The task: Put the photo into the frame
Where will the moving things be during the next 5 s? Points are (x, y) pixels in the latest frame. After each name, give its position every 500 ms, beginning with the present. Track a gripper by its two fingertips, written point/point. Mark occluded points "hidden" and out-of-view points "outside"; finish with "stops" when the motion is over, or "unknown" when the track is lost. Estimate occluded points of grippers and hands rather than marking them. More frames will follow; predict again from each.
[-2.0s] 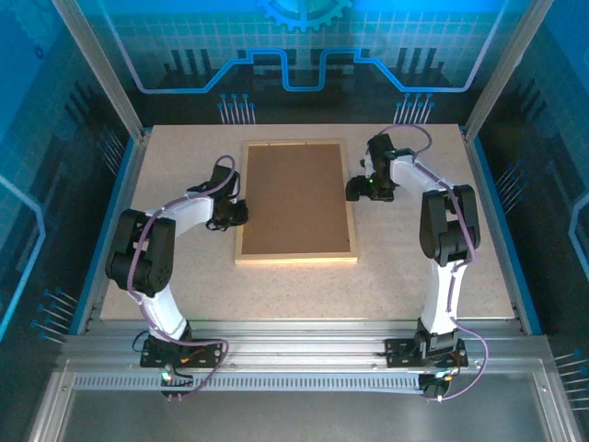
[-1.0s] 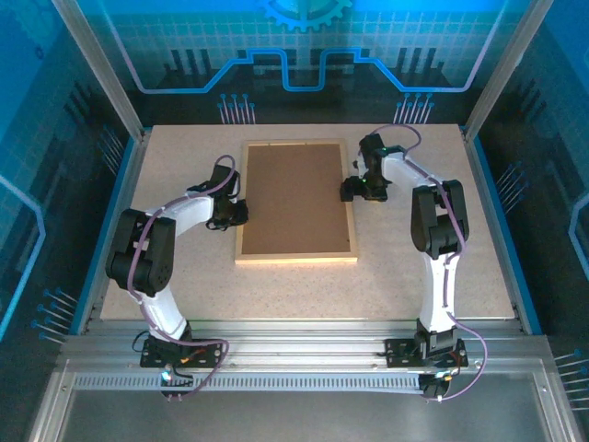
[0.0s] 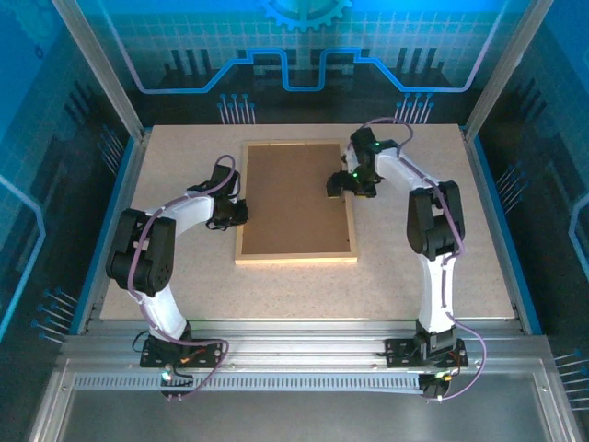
robot's right gripper: (332, 196)/(355, 197) (347, 170)/(367, 172) (343, 167)/(362, 170) (343, 166)/(363, 168) (341, 167)/(360, 169) (337, 168)/(357, 169) (333, 169)/(354, 168) (334, 170)/(356, 169) (339, 184)/(359, 183) (340, 185)/(353, 185) (343, 187)/(348, 187)

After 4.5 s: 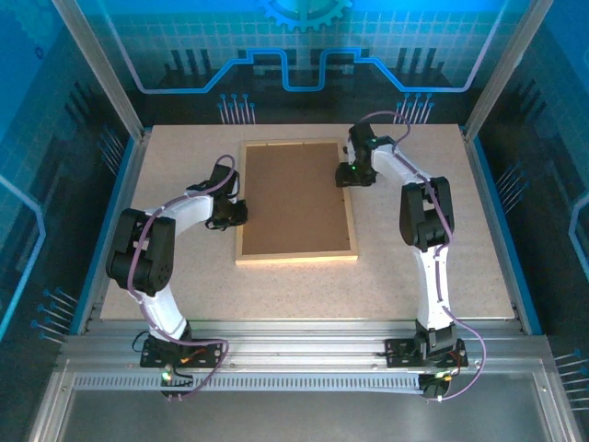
wooden picture frame with brown backing: (294, 200) (298, 206) (302, 213) stops
robot's left gripper: (239, 222)/(241, 221) (239, 222)/(241, 222) (241, 237)/(251, 235) (226, 187)/(245, 183) (230, 177)/(247, 174) (233, 180)/(249, 178) (235, 183)/(251, 181) (243, 185)/(258, 183) (244, 185)/(260, 182) (228, 179)/(243, 175) (232, 188)/(247, 183)
robot's right gripper: (340, 185)/(354, 184) (343, 187)/(348, 187) (351, 199)/(356, 199) stops

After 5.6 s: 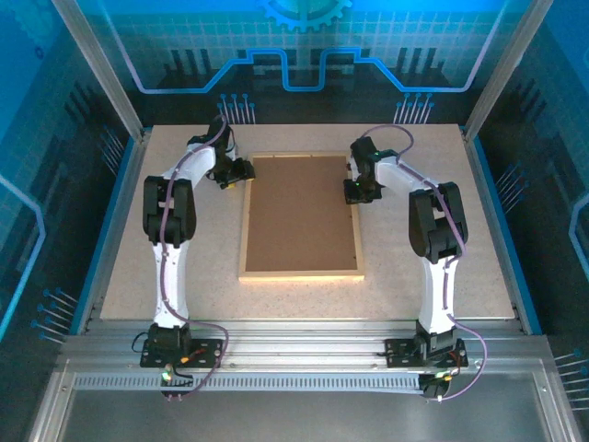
robot's left gripper: (236, 186)/(251, 180) (242, 185)/(256, 182) (247, 186)/(262, 182) (229, 170)/(244, 164) (221, 203)/(237, 197) (229, 219)/(245, 213) stops

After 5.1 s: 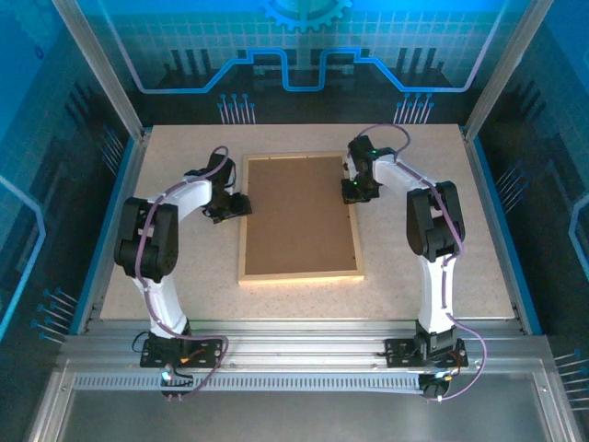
robot's left gripper: (229, 219)/(246, 215) (228, 221)/(246, 215) (228, 224)/(245, 219) (230, 226)/(247, 221) (235, 222)/(253, 219) (230, 203)/(248, 196) (220, 243)/(238, 235) (223, 264)/(242, 257) (227, 263)/(245, 256) (236, 260)/(254, 255) (241, 259)/(260, 258)

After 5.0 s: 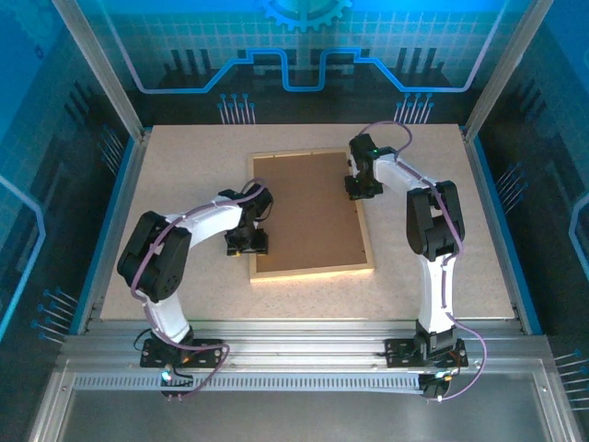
wooden picture frame with brown backing: (306, 212) (305, 214) (305, 215) (305, 215) (305, 217) (316, 216) (332, 209) (332, 209) (332, 211) (324, 218) (313, 219)
robot's left gripper: (241, 258)/(260, 258) (248, 245)/(270, 243) (227, 245)/(255, 233) (238, 240)/(263, 227) (244, 235)/(267, 221) (261, 196)/(283, 183) (251, 178)/(275, 165) (252, 233)/(280, 223) (260, 240)/(285, 226) (252, 236)/(278, 222) (235, 209)/(261, 196)
robot's right gripper: (353, 197)/(358, 197) (353, 198)/(358, 197) (351, 197)/(369, 196) (354, 226)/(375, 227) (343, 243)/(360, 246) (333, 256)/(350, 258) (348, 206)/(367, 210) (375, 155)/(399, 163) (380, 167)/(402, 174) (381, 192)/(403, 201) (363, 228)/(389, 234)

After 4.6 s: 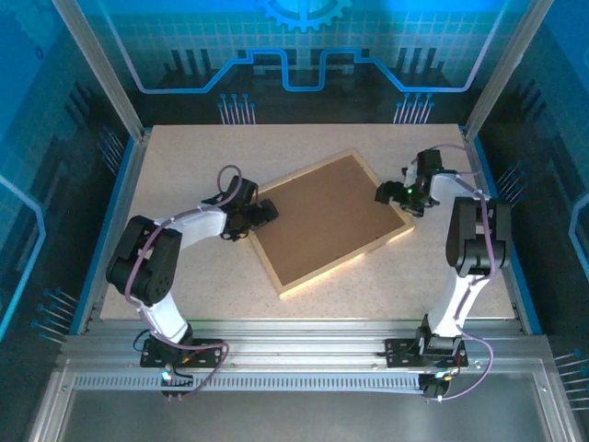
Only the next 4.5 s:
robot's left gripper: (246, 230)/(271, 216) (236, 205)/(262, 193) (233, 211)/(260, 200) (242, 231)/(268, 218) (243, 231)/(268, 218) (243, 231)/(268, 218) (243, 231)/(268, 218) (243, 230)/(268, 217) (231, 221)/(257, 208) (229, 243)/(255, 229)
robot's right gripper: (377, 200)/(400, 210) (364, 222)/(389, 228) (371, 172)/(391, 174) (375, 178)/(394, 179) (375, 183)/(394, 184) (372, 184)/(391, 185) (367, 187)/(387, 181) (363, 187)/(384, 183) (384, 199)/(408, 198) (386, 220)/(409, 220)

